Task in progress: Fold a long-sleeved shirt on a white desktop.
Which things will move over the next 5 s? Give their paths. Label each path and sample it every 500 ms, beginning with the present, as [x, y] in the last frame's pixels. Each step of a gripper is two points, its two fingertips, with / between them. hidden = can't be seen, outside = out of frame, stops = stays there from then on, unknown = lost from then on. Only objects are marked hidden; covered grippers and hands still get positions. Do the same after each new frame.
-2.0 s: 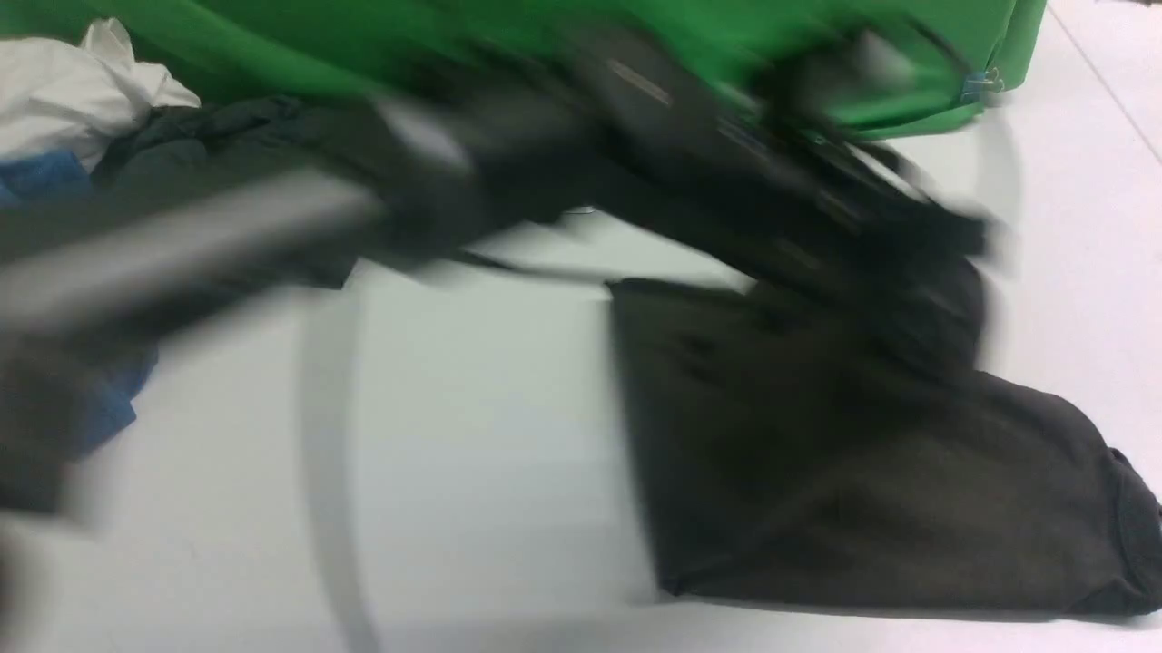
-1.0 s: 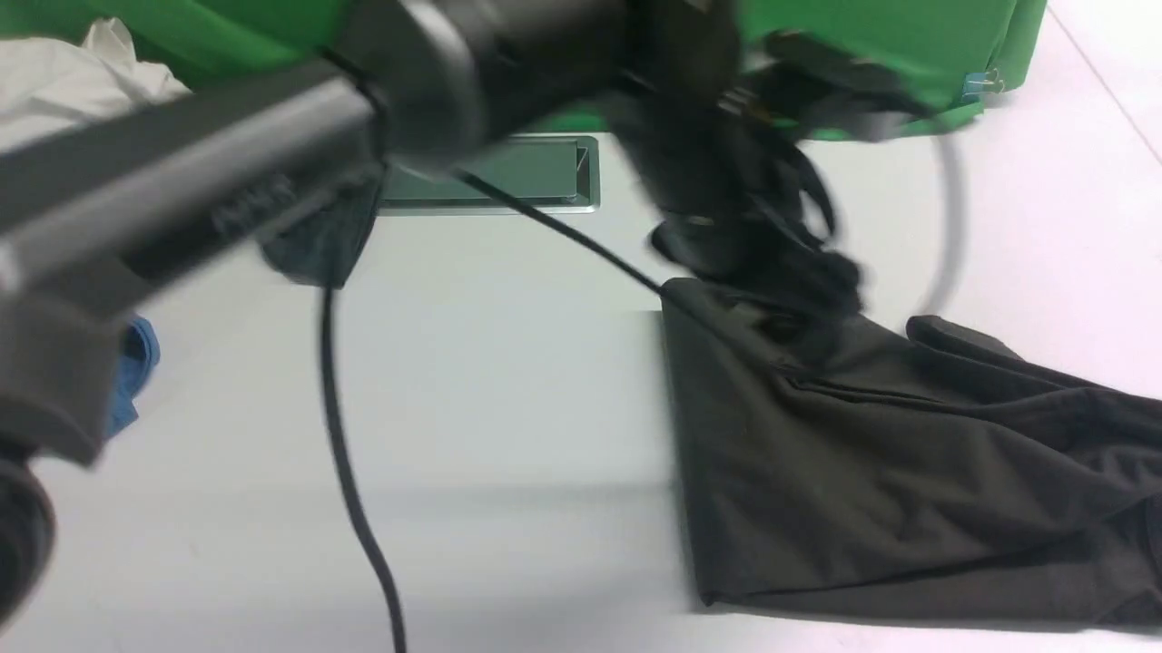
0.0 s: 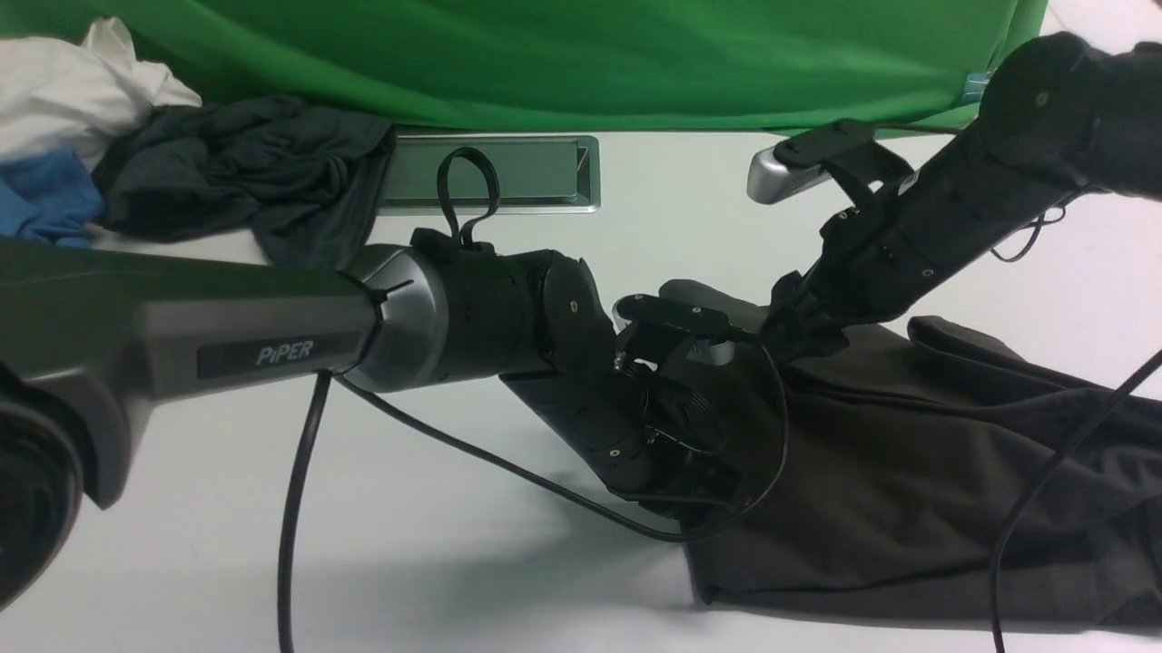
dark gray long-sleeved shirt: [911, 472] [928, 465] [944, 458] [963, 455] [949, 457] [912, 463] [875, 470] [741, 490] stops
robot's left gripper: [697, 515]/[699, 516] [696, 515]/[698, 517] [696, 510]/[699, 511] [696, 510]/[699, 511] [730, 396]/[786, 415] [737, 433]/[803, 450] [666, 474]/[675, 475] [508, 582]/[518, 581] stops
robot's right gripper: [762, 350]/[810, 327] [779, 392]/[818, 374] [830, 350]/[836, 348] [911, 312]/[919, 310] [887, 356]/[923, 349] [907, 284]/[947, 277] [881, 290]/[921, 286] [691, 365]/[725, 345] [626, 411]/[658, 387] [648, 400]/[651, 398] [820, 365]/[824, 363]

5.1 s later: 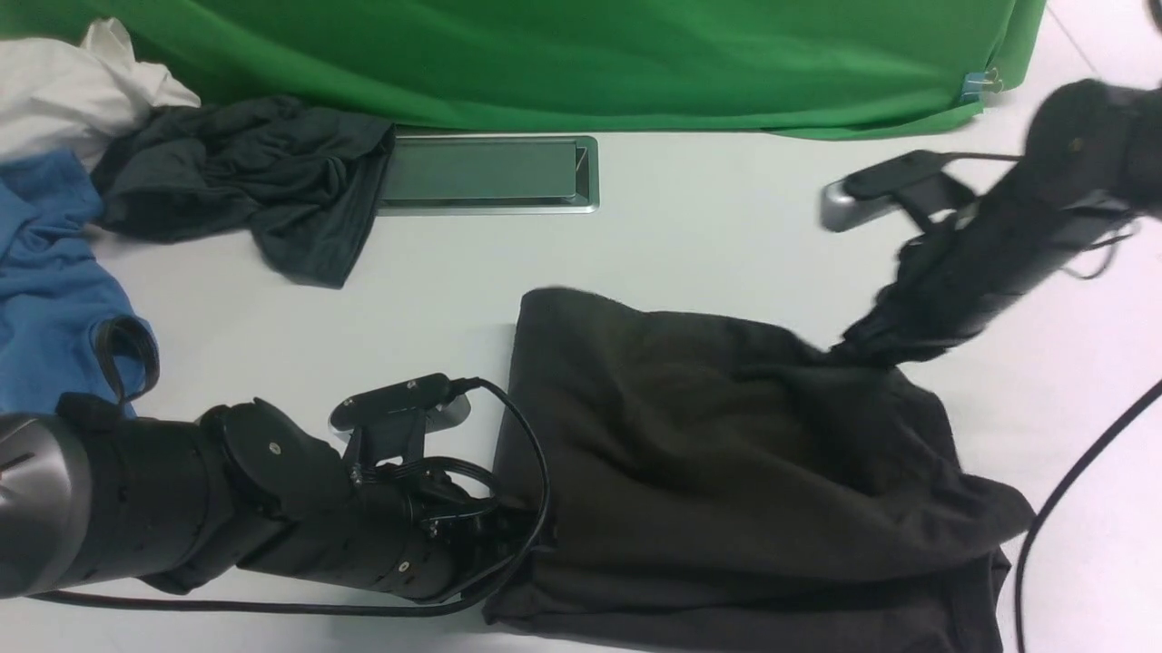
robot's left gripper: [503, 582]/[513, 581] [504, 586]/[514, 585] [504, 591]/[514, 590] [502, 590]/[512, 589] [501, 591]/[512, 590] [501, 591]/[512, 591] [491, 615]/[547, 615] [395, 497]/[500, 522] [300, 454]/[412, 499] [308, 537]/[381, 573] outside
robot's right gripper: [868, 360]/[872, 359] [959, 331]/[983, 324] [958, 518]/[1017, 507] [952, 585]/[997, 581] [1010, 569]/[1017, 567] outside [940, 422]/[1009, 413] [886, 553]/[889, 552] [830, 497]/[834, 497] [915, 272]/[935, 269] outside

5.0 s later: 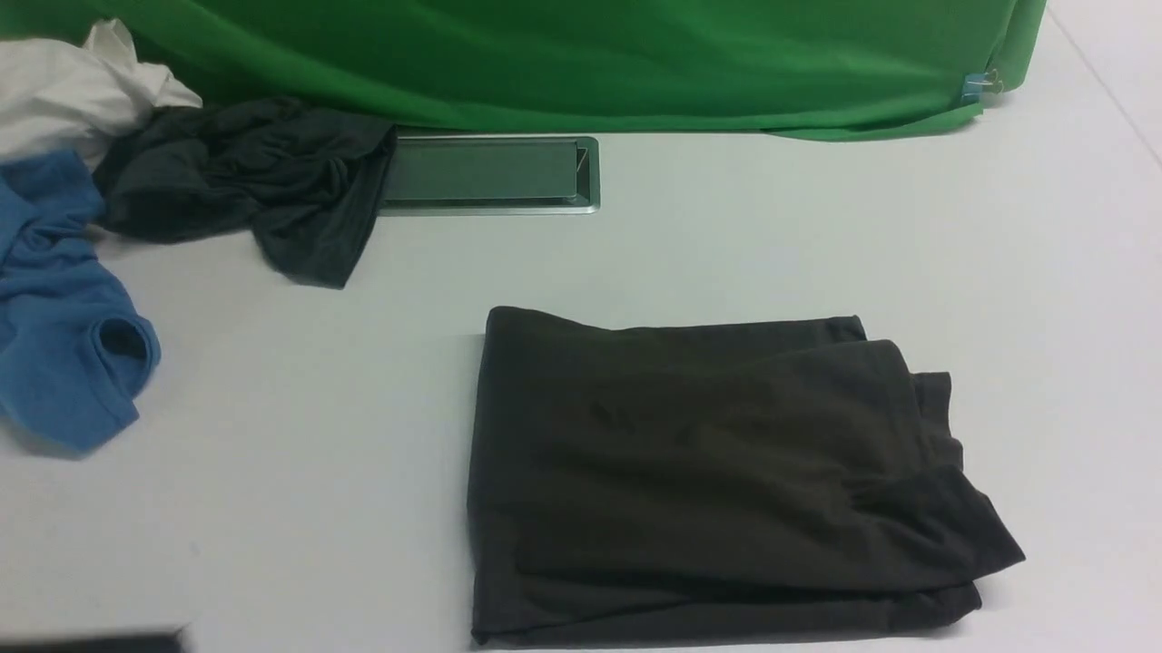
robot's left gripper: outside outside outside outside outside [77, 566]/[81, 566] [45, 557]/[49, 557] stops

